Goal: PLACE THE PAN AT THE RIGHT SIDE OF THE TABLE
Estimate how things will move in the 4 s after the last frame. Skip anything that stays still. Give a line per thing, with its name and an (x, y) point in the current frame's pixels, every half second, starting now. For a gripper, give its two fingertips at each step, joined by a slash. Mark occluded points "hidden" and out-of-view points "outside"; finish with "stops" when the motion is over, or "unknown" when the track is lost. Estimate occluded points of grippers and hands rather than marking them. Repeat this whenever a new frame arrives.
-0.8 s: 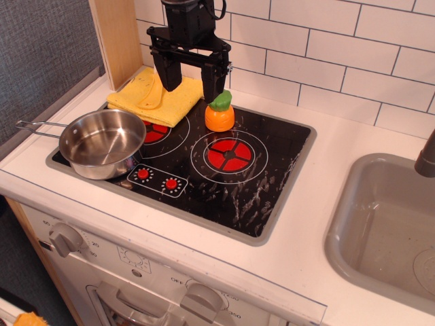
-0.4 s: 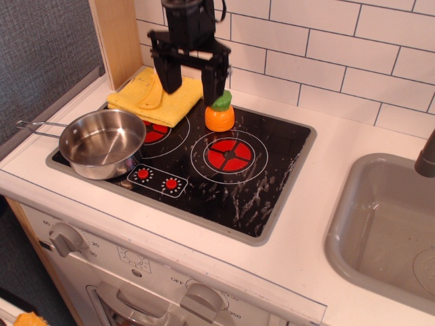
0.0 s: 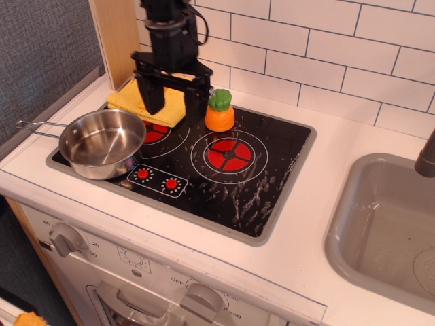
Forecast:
steel pan with handle: (101, 143) (102, 143) (106, 141) (119, 142) (172, 154) (225, 167) (239, 179) (242, 189) (242, 189)
black robot gripper: (154, 113)/(193, 125) (134, 121)/(170, 134) (136, 141)/(159, 151) (150, 161)/(161, 167) (204, 177)/(215, 184) (258, 194)/(269, 202) (249, 184)/(282, 197) (224, 166)/(279, 183) (210, 151)/(262, 166)

